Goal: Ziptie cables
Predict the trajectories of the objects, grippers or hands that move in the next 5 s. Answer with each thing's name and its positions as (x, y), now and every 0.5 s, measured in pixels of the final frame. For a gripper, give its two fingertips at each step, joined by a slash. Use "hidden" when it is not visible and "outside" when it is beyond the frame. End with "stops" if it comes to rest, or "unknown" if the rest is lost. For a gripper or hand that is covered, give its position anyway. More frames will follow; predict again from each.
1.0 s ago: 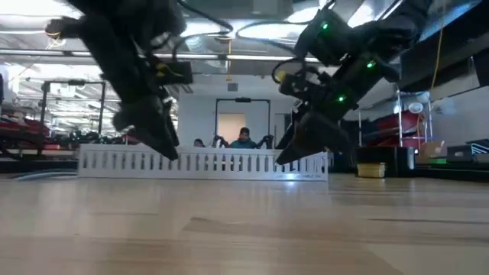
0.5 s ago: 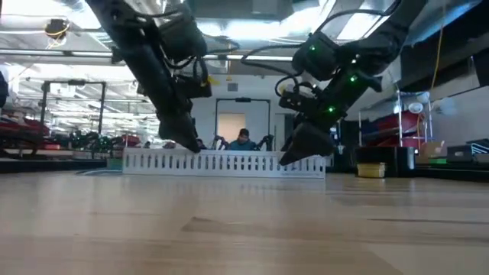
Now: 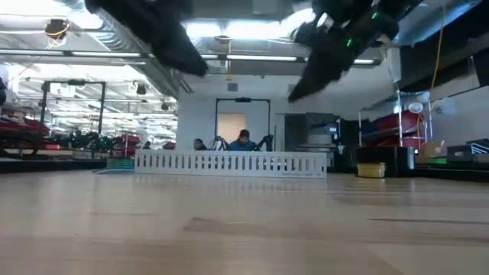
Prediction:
left gripper: (203, 76)/(206, 68) (154, 53)/(122, 65) (147, 79)/(112, 91) (141, 77)/(106, 96) (134, 70)/(105, 99) (133, 68)/(104, 99) stops
right gripper: (290, 100)/(290, 95) (317, 72)/(351, 82) (334, 70)/(373, 84) (360, 98)/(404, 115) (379, 83)/(416, 108) (377, 84)/(414, 109) stops

